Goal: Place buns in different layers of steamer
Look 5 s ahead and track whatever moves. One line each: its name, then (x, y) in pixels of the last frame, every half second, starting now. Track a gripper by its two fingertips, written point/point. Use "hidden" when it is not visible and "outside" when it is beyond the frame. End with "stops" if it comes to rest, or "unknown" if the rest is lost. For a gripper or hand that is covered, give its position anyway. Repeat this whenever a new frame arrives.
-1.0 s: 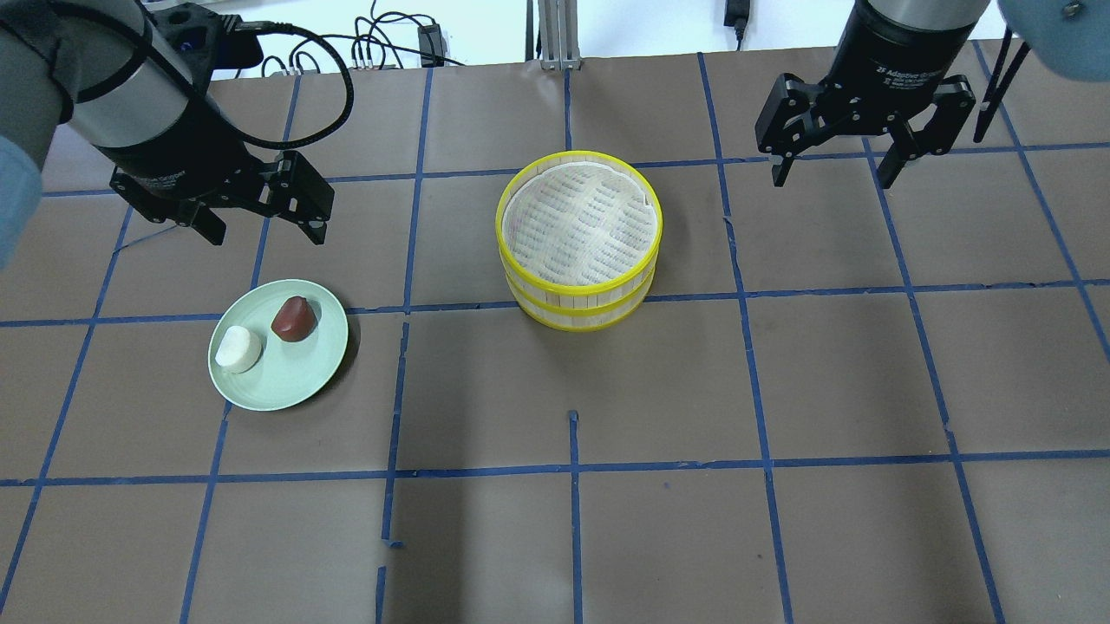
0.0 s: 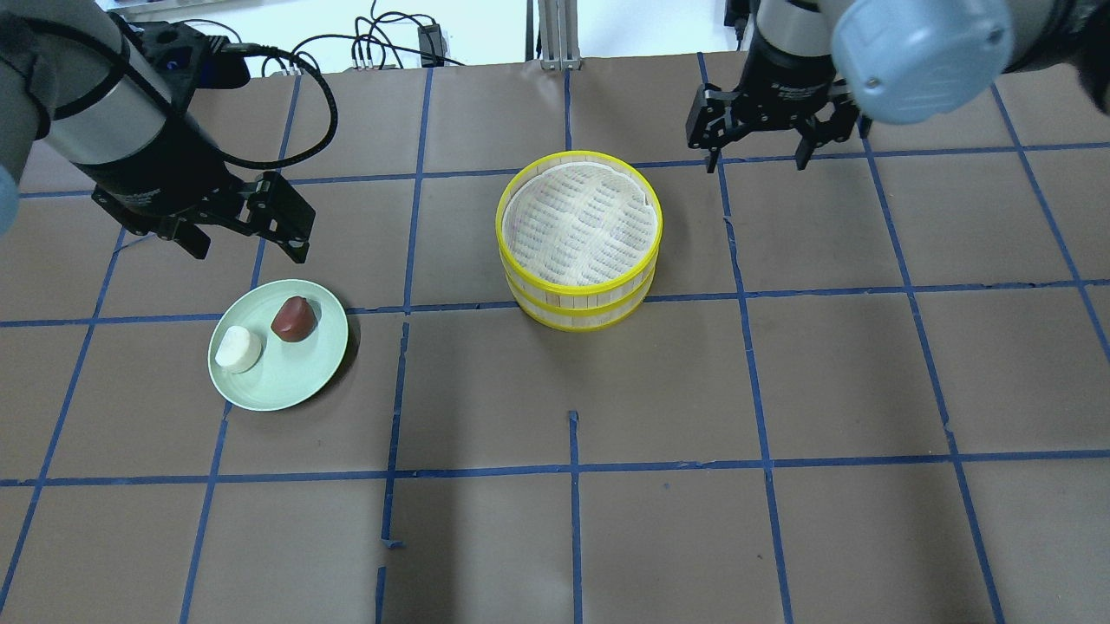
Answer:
yellow-rimmed steamer layer with cloth liner: (579, 231) (581, 230) (582, 229) (605, 219) (646, 201) (691, 186) (740, 177) (775, 174) (784, 173) stops
white bun: (238, 348) (238, 348) (238, 348) (238, 348) (238, 348) (238, 348) (238, 348) hidden (283, 235) (443, 216) (536, 230)
robot's left gripper: (213, 255)/(304, 259) (139, 282)/(222, 287) (148, 327)/(215, 331) (181, 344)/(242, 347) (192, 366)/(252, 367) (202, 369)/(256, 370) (218, 364)/(256, 364) (232, 335)/(236, 335) (276, 252)/(280, 252) (442, 229)/(446, 228) (548, 223)/(559, 218)
robot's right gripper: (714, 167)/(796, 165) (643, 194)/(709, 194) (642, 220)/(691, 220) (667, 231)/(672, 231) (686, 208)/(691, 208) (785, 181)/(791, 181) (827, 172)/(833, 171) (857, 171)/(864, 171) stops

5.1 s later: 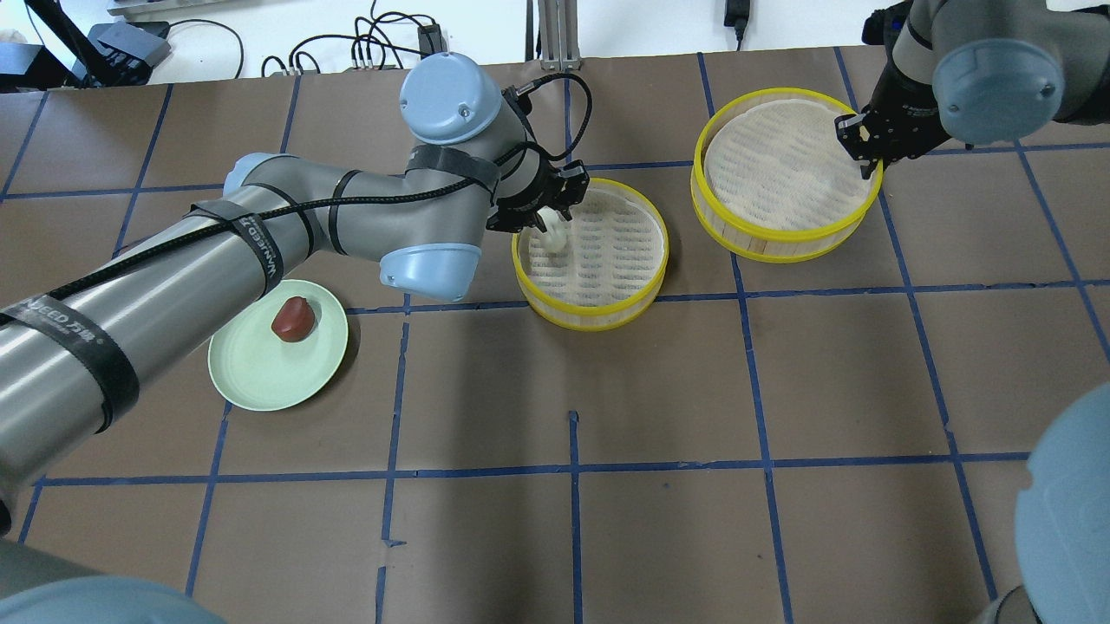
yellow-rimmed steamer layer with cloth liner: (787, 175) (769, 166) (675, 169) (590, 210) (586, 222) (586, 225) stops
reddish-brown bun: (293, 319) (293, 319) (293, 319) (293, 319) (293, 319) (294, 318) (317, 290) (339, 262) (411, 240) (519, 223) (558, 234)
robot's left gripper: (550, 227)/(566, 219) (515, 230)/(575, 212) (353, 240)/(418, 240) (260, 307)/(322, 309) (266, 325)/(323, 326) (277, 327)/(322, 330) (287, 308)/(292, 309) (292, 275)/(298, 275) (435, 231)/(440, 230) (562, 224)/(582, 213) (547, 231)/(612, 199)
robot's right gripper: (866, 173)/(872, 173) (862, 164)/(869, 164) (752, 182)/(758, 183) (668, 225)/(674, 226) (663, 236)/(669, 237) (664, 241)/(670, 242) (664, 243)/(672, 245) (655, 227)/(693, 233) (723, 147)/(800, 158) (776, 148)/(869, 154) (775, 158)/(868, 159)

